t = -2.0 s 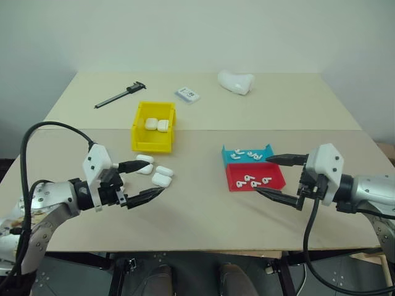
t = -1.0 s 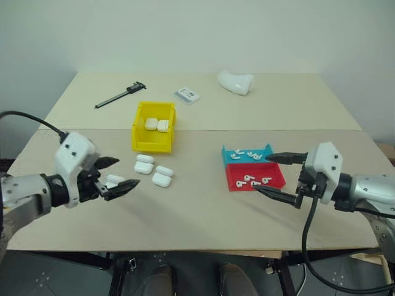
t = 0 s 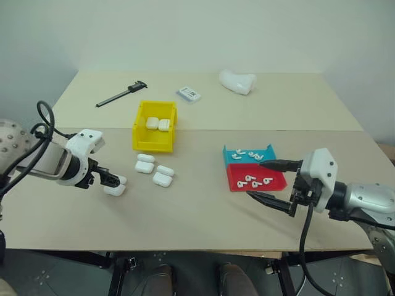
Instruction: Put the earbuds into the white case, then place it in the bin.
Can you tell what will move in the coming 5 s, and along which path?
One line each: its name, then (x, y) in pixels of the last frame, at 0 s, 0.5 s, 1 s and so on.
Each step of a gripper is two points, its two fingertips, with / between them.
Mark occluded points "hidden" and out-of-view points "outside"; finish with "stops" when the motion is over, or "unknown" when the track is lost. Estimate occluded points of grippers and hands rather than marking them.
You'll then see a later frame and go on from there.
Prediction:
white earbud charging case: (115, 185) (115, 185) (115, 185) (114, 184) (96, 120) (193, 133) (201, 152) (206, 157) (206, 157) (209, 157) (215, 156)
white earbud: (267, 180) (267, 180) (267, 180) (267, 180) (267, 180) (267, 180) (267, 180) (267, 180) (267, 180) (265, 163) (246, 142)
left gripper: (115, 178)/(119, 184) (122, 179)/(127, 187) (125, 181)/(130, 189) (118, 179)/(123, 188) (85, 125)/(114, 124) (190, 128)/(204, 150) (197, 145)/(212, 173) (202, 149)/(217, 177) (203, 149)/(218, 178) (206, 149)/(221, 179) (211, 149)/(225, 177)
right gripper: (259, 163)/(246, 192) (261, 162)/(248, 190) (261, 162)/(248, 190) (262, 162)/(248, 190) (262, 154)/(246, 179) (264, 154)/(261, 183) (269, 170)/(269, 187) (267, 175)/(268, 186) (266, 178)/(267, 182) (264, 161)/(265, 165) (245, 138)/(243, 144)

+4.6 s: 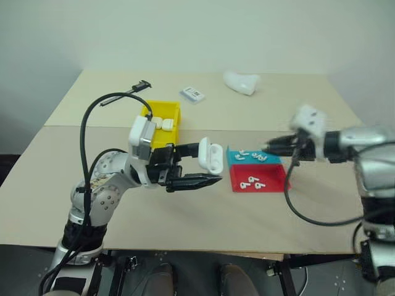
white earbud charging case: (210, 156) (216, 156) (220, 155) (214, 152) (209, 149) (205, 151) (196, 153) (194, 153) (191, 155) (186, 155) (183, 155)
white earbud: (264, 147) (241, 140) (224, 134) (218, 138) (212, 142) (209, 145) (201, 147) (199, 146) (194, 149) (190, 148) (187, 148)
left gripper: (207, 149)/(222, 178) (212, 149)/(226, 177) (217, 148)/(230, 176) (211, 145)/(224, 172) (205, 143)/(219, 169) (201, 145)/(216, 172) (193, 147)/(208, 174) (191, 147)/(207, 174) (187, 149)/(203, 176) (182, 149)/(199, 176) (179, 150)/(196, 175)
right gripper: (264, 144)/(262, 150) (240, 136)/(238, 143) (223, 129)/(219, 136) (238, 118)/(231, 131) (254, 108)/(242, 127) (248, 128)/(244, 149) (251, 150)/(251, 158) (249, 151)/(250, 157) (248, 152)/(249, 157) (248, 148)/(248, 152) (247, 143)/(247, 146)

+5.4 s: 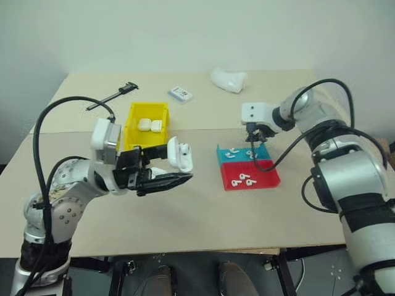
white earbud charging case: (180, 155) (171, 158) (170, 160) (171, 161) (170, 160) (171, 158) (186, 148) (202, 143) (208, 144) stops
white earbud: (185, 148) (176, 152) (174, 153) (175, 155) (175, 154) (176, 152) (190, 141) (206, 137) (211, 138) stops
white earbud: (230, 155) (230, 155) (230, 155) (230, 155) (230, 155) (226, 151) (241, 121) (232, 124) (216, 140) (214, 149) (215, 150)
left gripper: (176, 150)/(193, 175) (168, 153)/(184, 178) (166, 154)/(182, 179) (167, 155)/(183, 180) (167, 155)/(183, 180) (168, 152)/(184, 178) (183, 143)/(200, 167) (199, 140)/(215, 162) (205, 140)/(220, 162) stops
right gripper: (247, 138)/(246, 141) (235, 146)/(234, 153) (228, 151)/(228, 158) (229, 153)/(229, 157) (229, 154)/(229, 157) (226, 149)/(226, 153) (242, 118)/(239, 122) (234, 119)/(230, 126) (218, 133)/(213, 144) (217, 140)/(209, 158) (231, 145)/(231, 155)

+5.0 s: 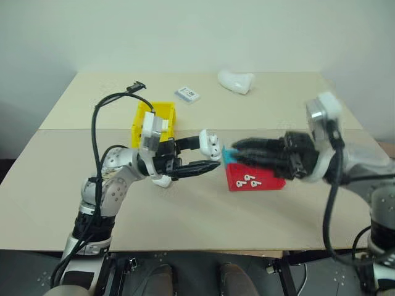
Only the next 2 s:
white earbud charging case: (210, 146) (224, 148) (207, 141) (154, 91) (159, 116)
white earbud: (215, 150) (227, 155) hidden hidden hidden
left gripper: (207, 141)/(221, 163) (220, 142)/(233, 164) (202, 133)/(215, 154) (141, 83)/(166, 95) (150, 112)/(168, 115)
right gripper: (231, 145)/(231, 155) (212, 143)/(210, 146) (228, 149)/(228, 152) (232, 136)/(232, 138) (226, 136)/(226, 139)

